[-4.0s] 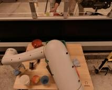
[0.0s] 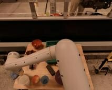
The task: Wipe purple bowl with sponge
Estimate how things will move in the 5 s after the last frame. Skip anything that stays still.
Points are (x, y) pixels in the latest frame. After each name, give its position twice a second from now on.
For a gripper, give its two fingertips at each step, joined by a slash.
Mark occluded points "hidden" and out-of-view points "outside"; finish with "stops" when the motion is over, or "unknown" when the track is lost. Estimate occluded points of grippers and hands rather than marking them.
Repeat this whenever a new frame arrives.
blue sponge: (14, 75) (14, 76) (13, 76) (19, 75) (29, 74) (35, 73) (39, 73) (43, 73) (47, 74) (50, 74) (54, 74)
white paper cup: (24, 80) (24, 80) (24, 80) (25, 82) (30, 85) hidden hidden hidden hidden hidden hidden
robot gripper: (19, 76)/(14, 73) (18, 76)/(13, 73) (17, 77)/(12, 74) (24, 77)/(19, 73) (33, 76)/(28, 71) (39, 75)/(36, 70) (43, 76)/(39, 70) (47, 77)/(43, 70) (50, 77)/(47, 71) (54, 78)/(51, 71) (58, 79)/(54, 71)

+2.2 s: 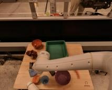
blue sponge: (33, 73) (37, 73) (41, 73) (44, 74) (48, 74) (52, 74) (56, 74) (59, 75) (62, 75) stops
robot gripper: (37, 75)/(33, 70) (41, 76)/(37, 70) (44, 76)/(41, 70) (48, 77)/(45, 70) (52, 78)/(48, 71) (56, 79)/(52, 71) (59, 79)/(56, 71) (63, 80)/(60, 71) (65, 81)/(62, 71) stops

